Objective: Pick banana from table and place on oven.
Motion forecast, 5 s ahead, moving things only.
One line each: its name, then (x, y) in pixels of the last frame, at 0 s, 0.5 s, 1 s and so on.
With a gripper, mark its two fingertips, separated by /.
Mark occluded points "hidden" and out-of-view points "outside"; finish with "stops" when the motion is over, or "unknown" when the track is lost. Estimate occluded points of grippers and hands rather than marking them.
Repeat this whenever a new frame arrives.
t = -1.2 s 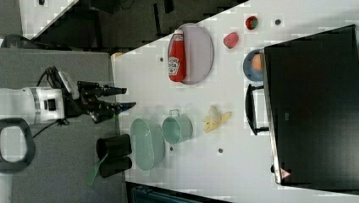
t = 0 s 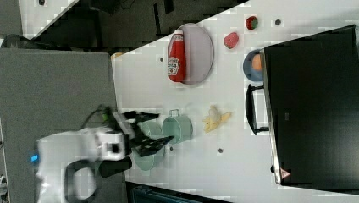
yellow plush peeled banana: (215, 119) (215, 119) (215, 119) (211, 115) (202, 110) (196, 106) (220, 108) (245, 111) (269, 114) (291, 118) (308, 122)
black two-finger robot gripper: (159, 116)/(174, 137) (193, 117)/(205, 137) (203, 113)/(216, 131) (200, 109)/(212, 123) (194, 107)/(203, 117) (189, 105)/(196, 112) (211, 107)/(218, 116) (233, 108)/(239, 120) (245, 106)/(255, 120) (246, 98)/(264, 117) (223, 94)/(246, 117)

